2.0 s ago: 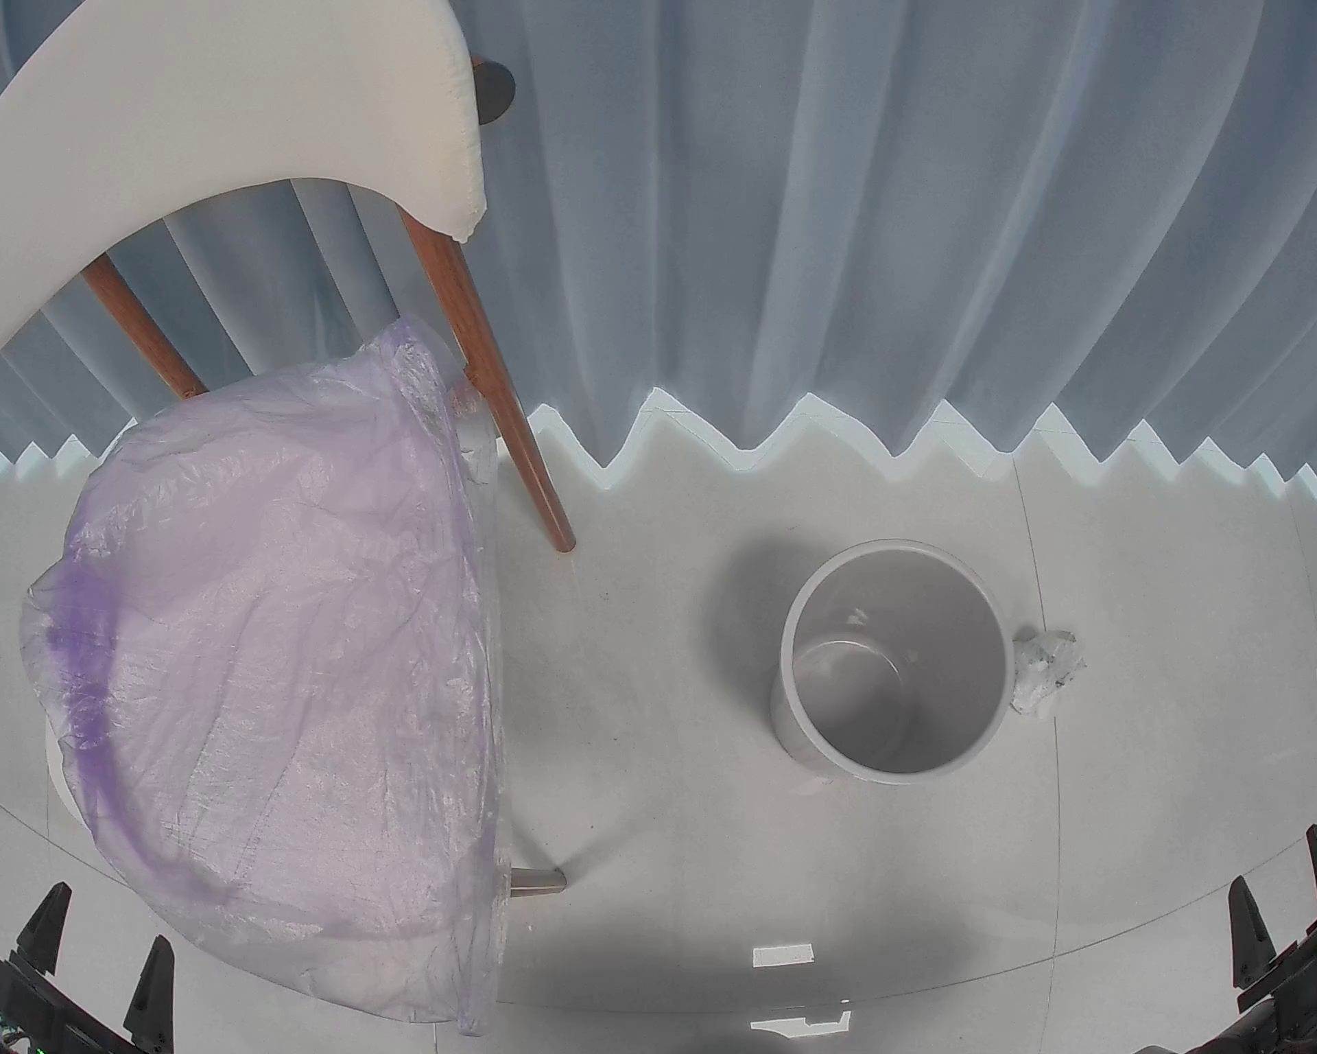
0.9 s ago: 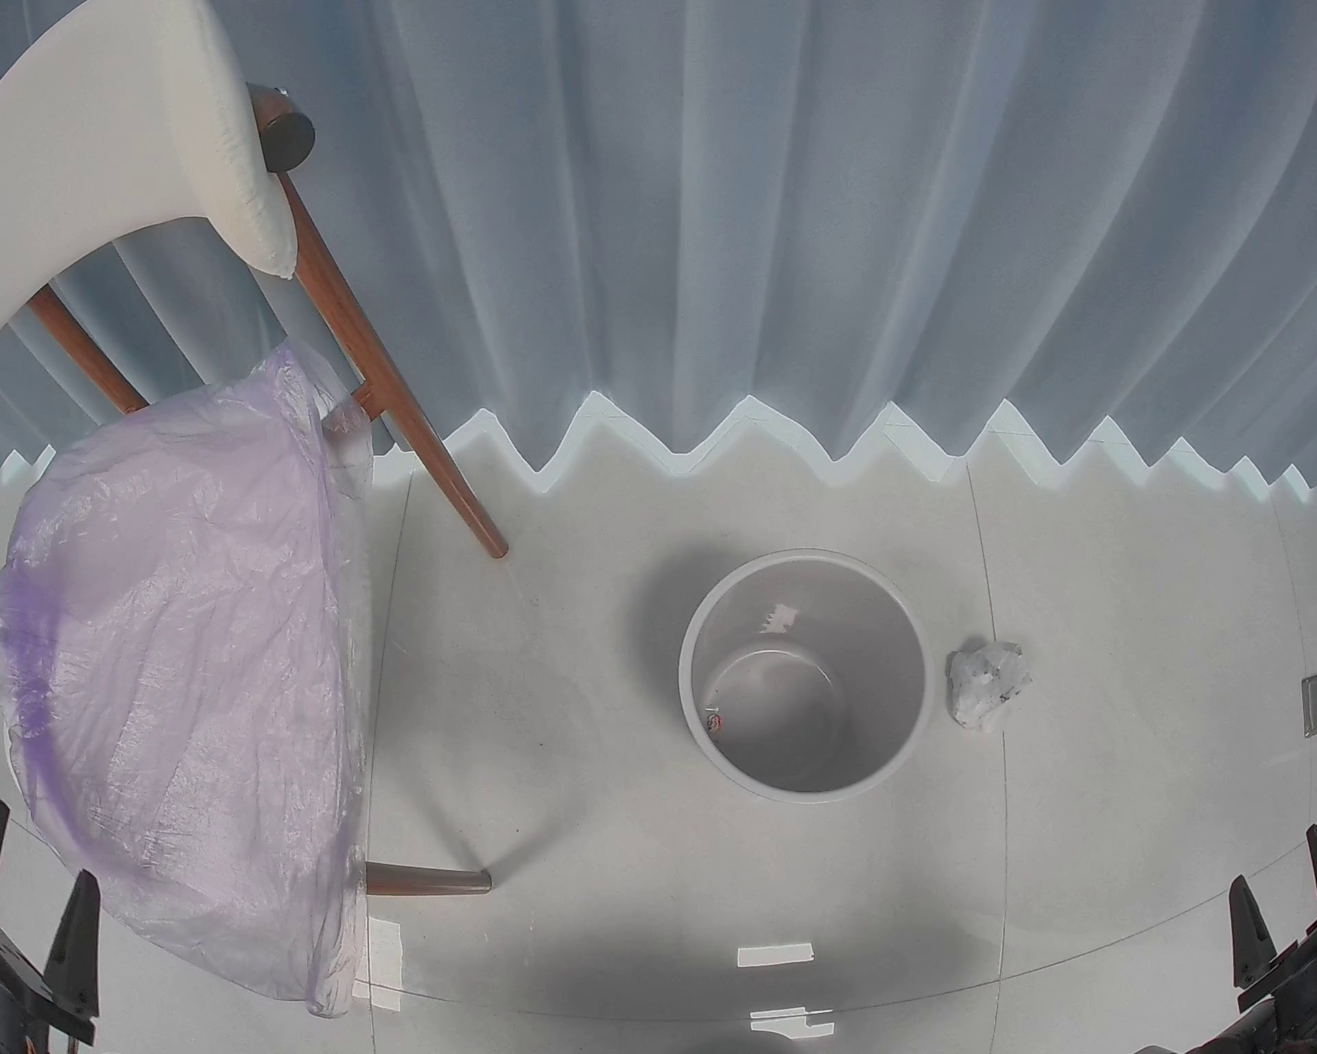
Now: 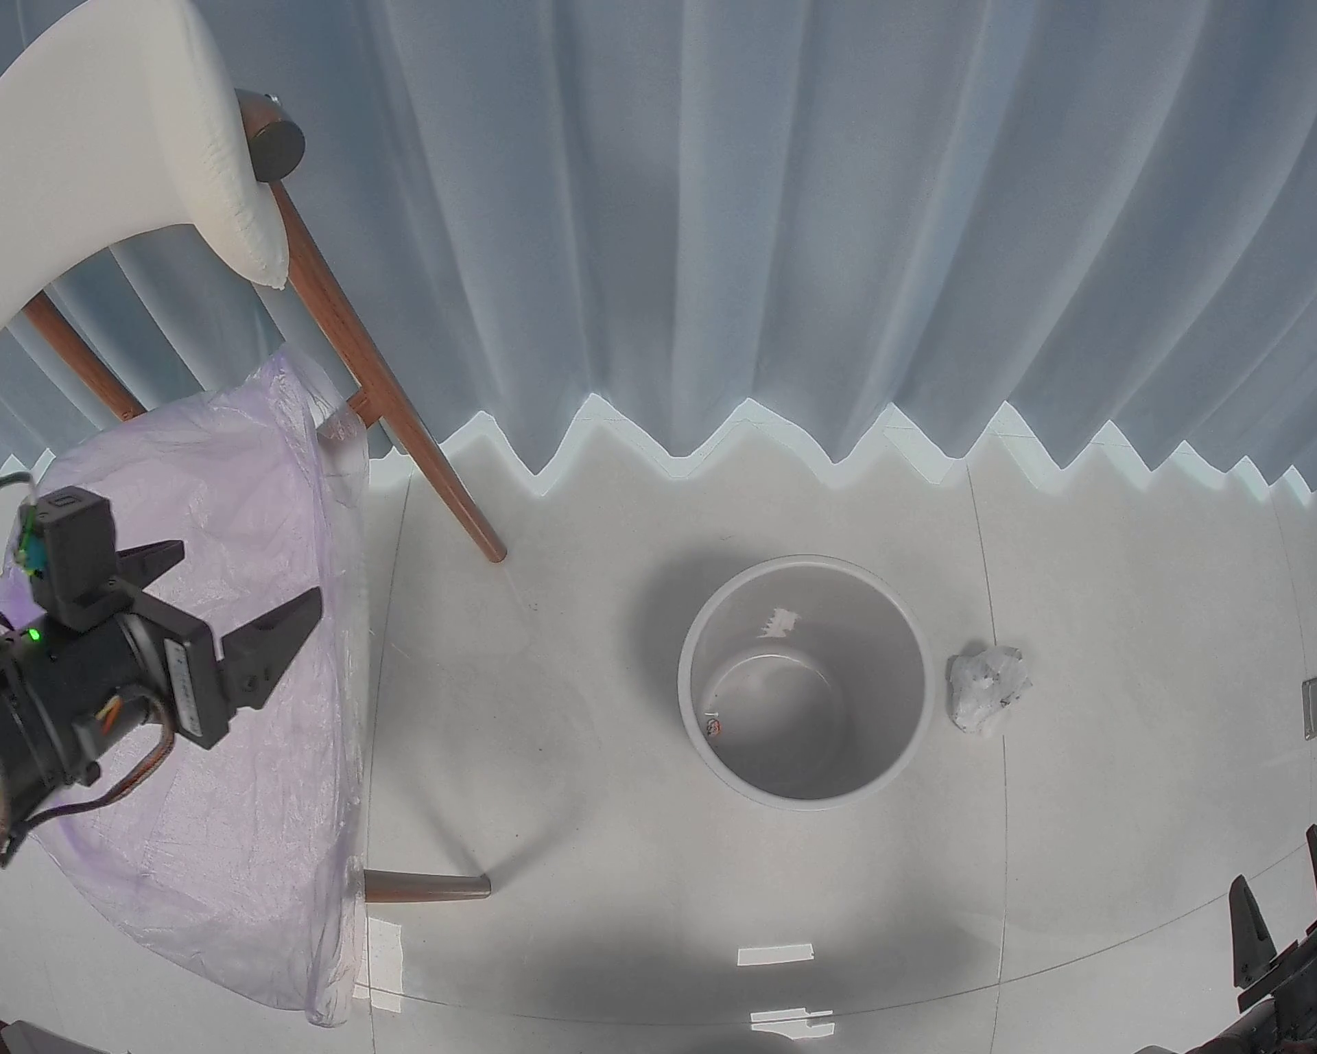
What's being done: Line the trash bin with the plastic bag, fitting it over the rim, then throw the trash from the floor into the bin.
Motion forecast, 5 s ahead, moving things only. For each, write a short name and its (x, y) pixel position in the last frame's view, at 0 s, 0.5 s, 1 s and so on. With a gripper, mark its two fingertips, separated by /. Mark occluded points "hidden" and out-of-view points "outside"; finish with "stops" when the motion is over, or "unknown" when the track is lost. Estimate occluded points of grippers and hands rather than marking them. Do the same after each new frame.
purple plastic bag: (191, 686) (191, 686) (191, 686) (191, 686) (208, 690) (228, 690) (314, 661) (429, 617) (534, 592) (551, 566) (567, 540)
robot's left gripper: (184, 549)/(314, 599) (259, 587)/(398, 644) (256, 630)/(388, 692) (257, 624)/(376, 681) (311, 633)/(321, 638) (290, 638)/(298, 641) (321, 535)/(325, 538) (348, 484)/(344, 488) (498, 219)/(499, 212) (574, 195)/(578, 188) (573, 107)/(577, 101)

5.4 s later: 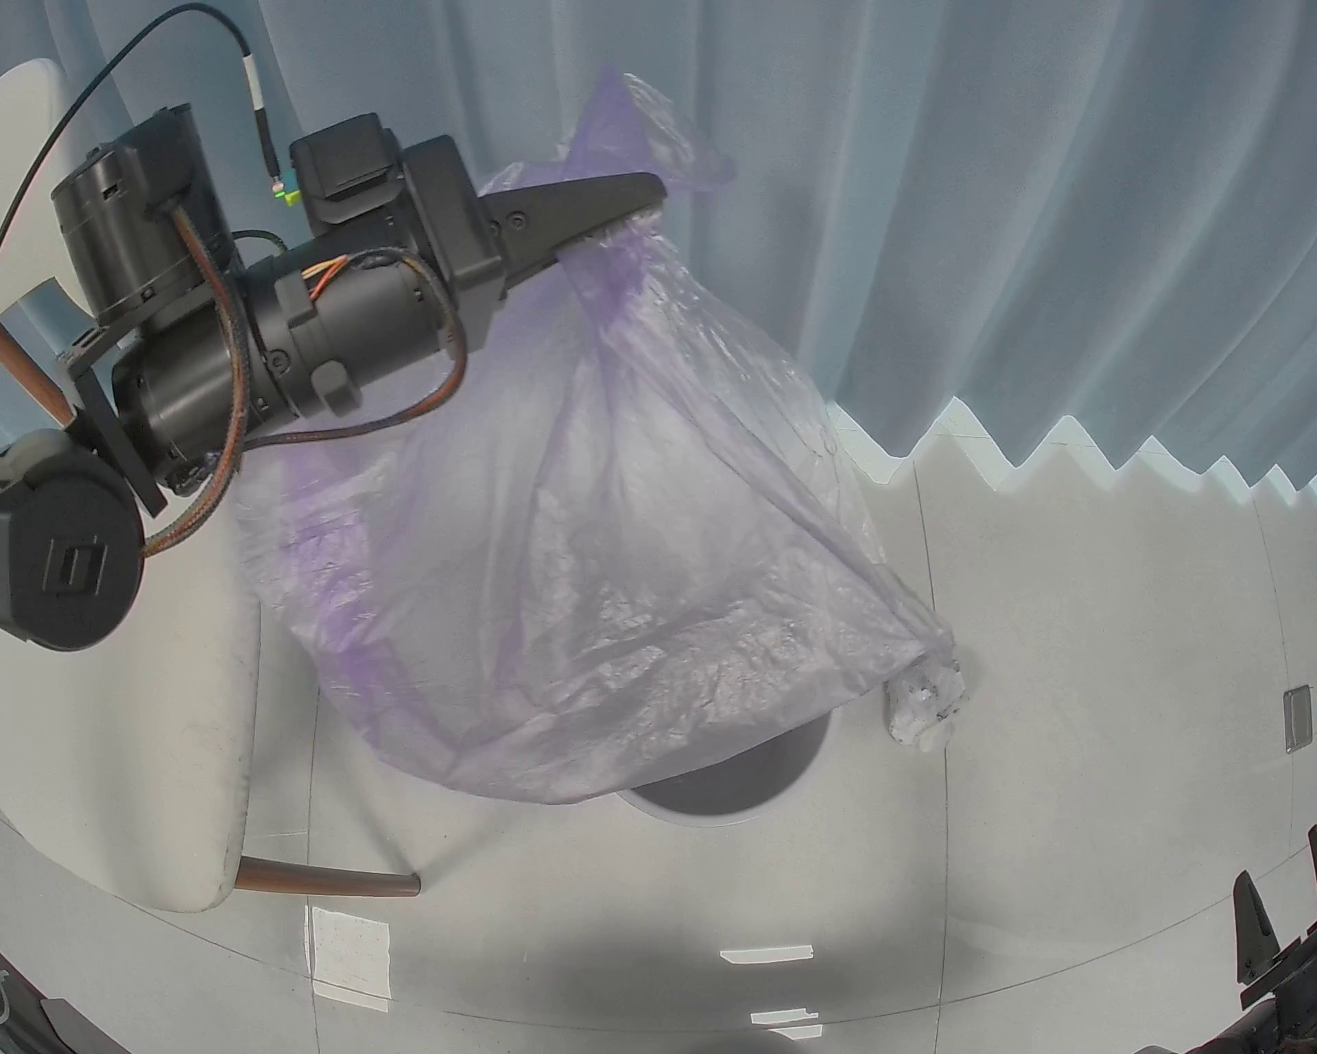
purple plastic bag: (580, 519) (652, 541) (724, 563) (763, 593) (690, 621) (664, 639) (684, 662) (710, 680) (702, 661) (700, 648) (700, 642)
robot's left gripper: (654, 188)/(659, 182) (756, 229)/(760, 221) (717, 372)/(721, 366) (645, 504)/(649, 500) (567, 536)/(570, 534) (572, 602)/(577, 601) (706, 469)/(711, 466) (743, 626)/(749, 626) (693, 595)/(699, 595) (668, 579)/(672, 578) (657, 589)/(660, 587)
robot's right gripper: (1244, 877)/(1311, 836) (1244, 877)/(1311, 836) (1244, 877)/(1311, 836) (1244, 877)/(1311, 836) (1244, 877)/(1311, 836) (1244, 877)/(1311, 836) (1243, 878)/(1311, 836) (1242, 880)/(1311, 835) (1273, 771)/outside (1099, 645)/(1162, 642) (852, 598)/(857, 598)

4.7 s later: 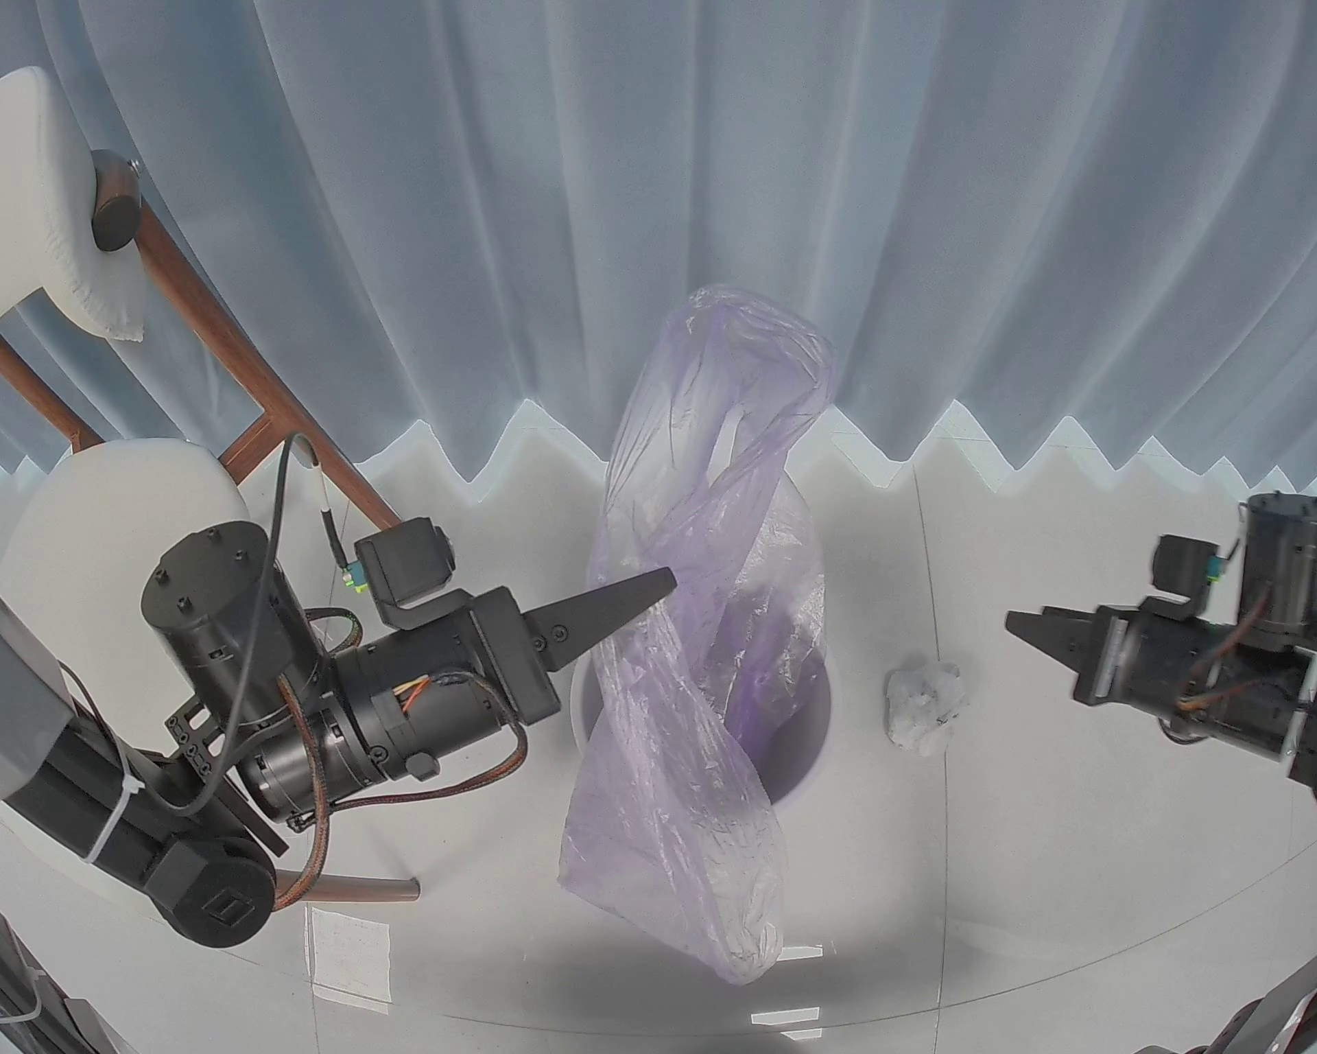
purple plastic bag: (700, 642) (700, 642) (687, 681) (708, 662) (721, 659) (729, 659) (729, 659) (728, 659) (749, 656) (747, 649) (726, 657)
robot's left gripper: (660, 579)/(664, 577) (660, 602)/(664, 601) (661, 627)/(665, 626) (720, 593)/(724, 593) (780, 662)/(784, 664) (785, 691)/(790, 693) (786, 691)/(791, 694) (748, 688)/(811, 712) (734, 772)/(825, 807) (787, 825)/(902, 854) (799, 788)/(924, 796)
robot's right gripper: (1010, 626)/(1041, 625) (728, 609)/(734, 609) (667, 682)/(673, 682) (848, 527)/(852, 529) (943, 545)/(961, 557) (876, 469)/(944, 541) (806, 543)/(859, 580) (832, 536)/(837, 540) (843, 533)/(848, 536) (832, 550)/(837, 553) (751, 606)/(757, 608)

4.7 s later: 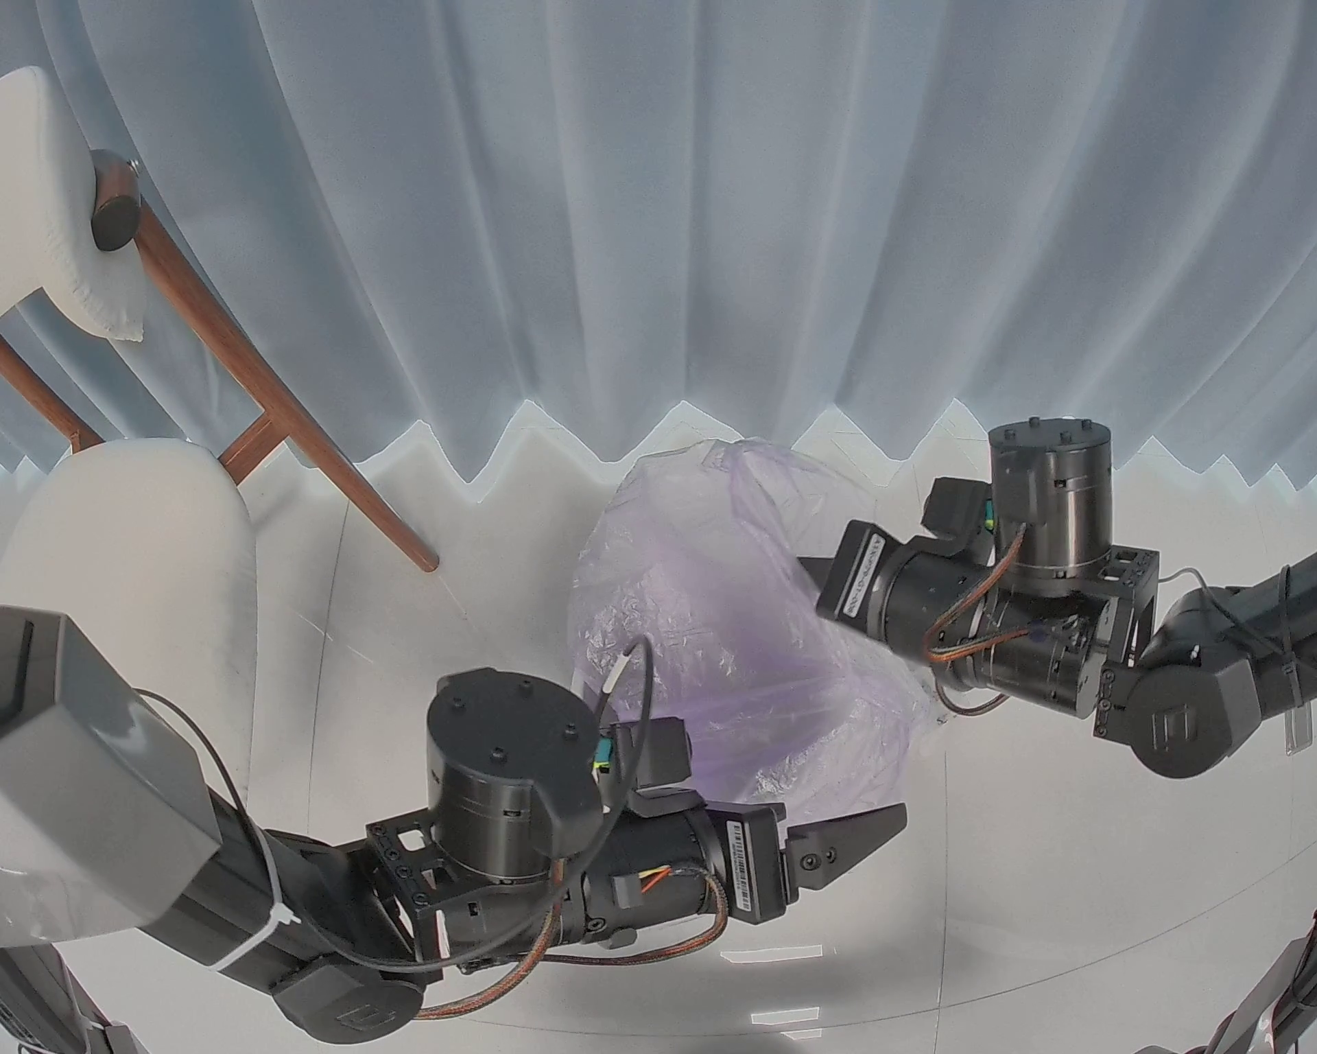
purple plastic bag: (741, 648) (716, 663) (706, 665) (710, 659) (710, 655) (712, 659) (745, 655) (749, 655) (778, 712) (786, 758) (769, 721)
robot's left gripper: (784, 807)/(900, 814) (819, 799)/(946, 816) (791, 798)/(921, 816) (784, 768)/(913, 780) (806, 758)/(813, 759) (737, 776)/(744, 776) (716, 717)/(723, 717) (690, 642)/(697, 640) (654, 821)/(661, 820) (615, 826)/(621, 824) (560, 637)/(564, 633)
robot's right gripper: (793, 574)/(798, 577) (738, 615)/(744, 617) (714, 634)/(720, 636) (722, 634)/(729, 636) (732, 626)/(739, 628) (772, 608)/(778, 611) (819, 555)/(825, 558) (867, 578)/(872, 580) (916, 695)/(922, 695) (936, 769)/(942, 769) (874, 673)/(879, 674)

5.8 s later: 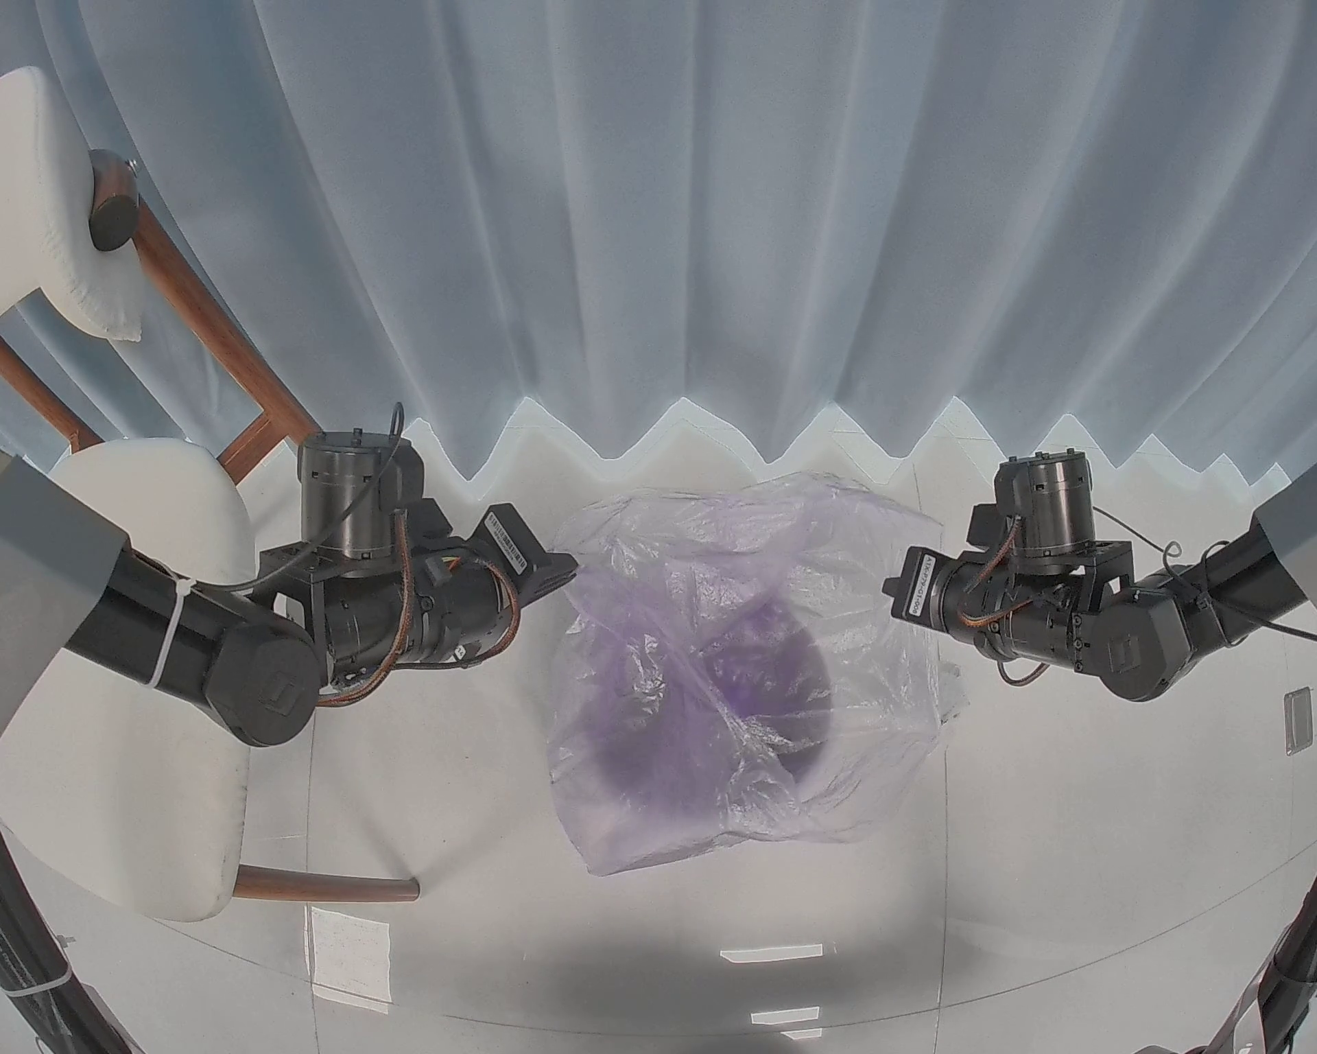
purple plastic bag: (741, 663) (736, 681) (731, 700) (731, 671) (727, 654) (724, 660) (724, 685) stops
robot's left gripper: (570, 567)/(574, 563) (556, 669)/(561, 667) (538, 657)/(542, 655) (548, 596)/(552, 594) (553, 550)/(557, 547) (532, 571)/(536, 568) (532, 654)/(536, 652) (524, 643)/(528, 641) (470, 658)/(548, 611) (473, 668)/(534, 580) (547, 616)/(588, 492)
robot's right gripper: (889, 591)/(894, 593) (857, 614)/(944, 632) (871, 610)/(957, 628) (888, 590)/(893, 592) (865, 550)/(870, 551) (877, 559)/(881, 560) (882, 613)/(886, 613) (876, 600)/(884, 602) (867, 552)/(939, 581) (934, 613)/(1004, 652) (945, 681)/(1017, 715)

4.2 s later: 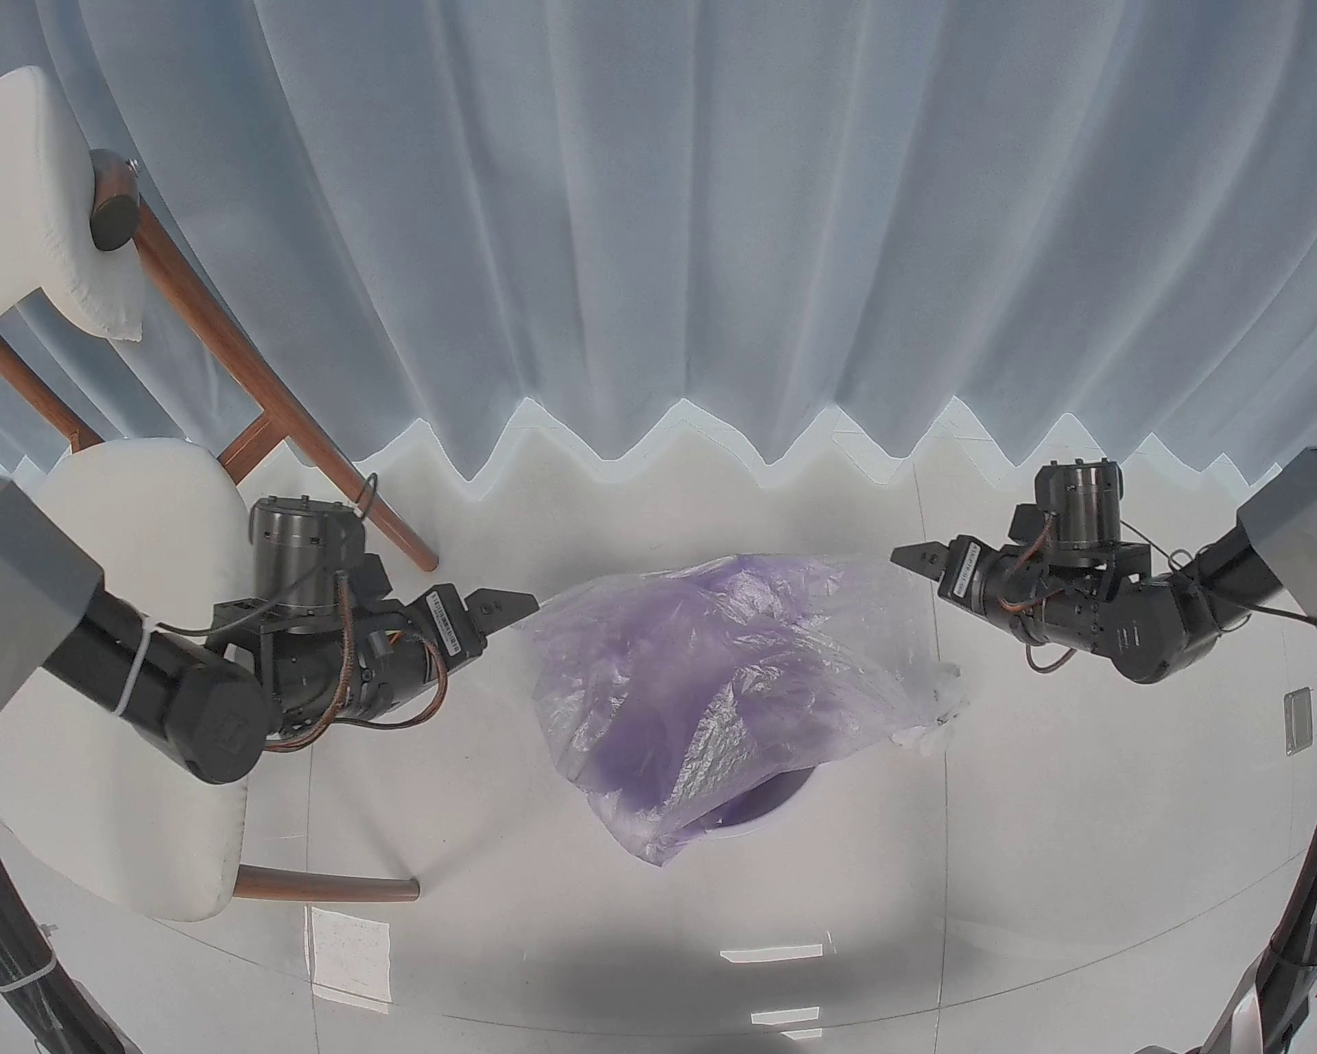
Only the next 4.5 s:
purple plastic bag: (728, 683) (728, 683) (728, 683) (729, 685) (730, 688) (726, 699) (719, 714) (712, 729) (719, 739) (726, 724)
robot's left gripper: (452, 657)/(532, 605) (503, 646)/(551, 529) (575, 630)/(618, 513) (625, 671)/(669, 566) (638, 649)/(641, 644) (645, 740)/(650, 734) (606, 791)/(611, 786) (536, 874)/(541, 871) (531, 881)/(536, 878) (522, 856)/(527, 854)
robot's right gripper: (899, 562)/(969, 598) (944, 648)/(1015, 685) (945, 694)/(1017, 726) (940, 691)/(1013, 723) (923, 684)/(992, 734) (855, 691)/(914, 771) (868, 749)/(872, 754) (866, 795)/(871, 797) (850, 825)/(854, 826) (843, 792)/(848, 794)

